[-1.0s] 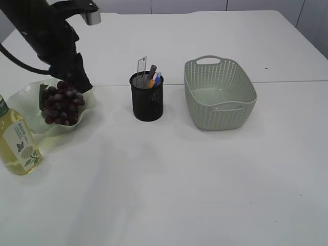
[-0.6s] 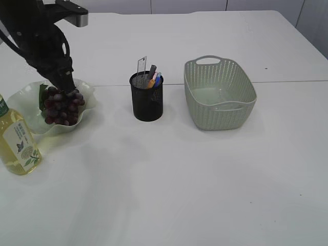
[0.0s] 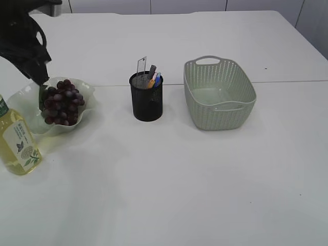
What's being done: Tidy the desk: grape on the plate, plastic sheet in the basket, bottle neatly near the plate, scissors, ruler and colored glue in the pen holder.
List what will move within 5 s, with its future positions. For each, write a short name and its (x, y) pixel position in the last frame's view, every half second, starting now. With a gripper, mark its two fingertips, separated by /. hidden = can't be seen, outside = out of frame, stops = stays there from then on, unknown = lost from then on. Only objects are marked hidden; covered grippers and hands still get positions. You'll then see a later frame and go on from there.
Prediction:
robot's left gripper: (37, 77)/(46, 82) (13, 38)/(24, 40) outside outside/(10, 1) outside outside outside outside outside stops

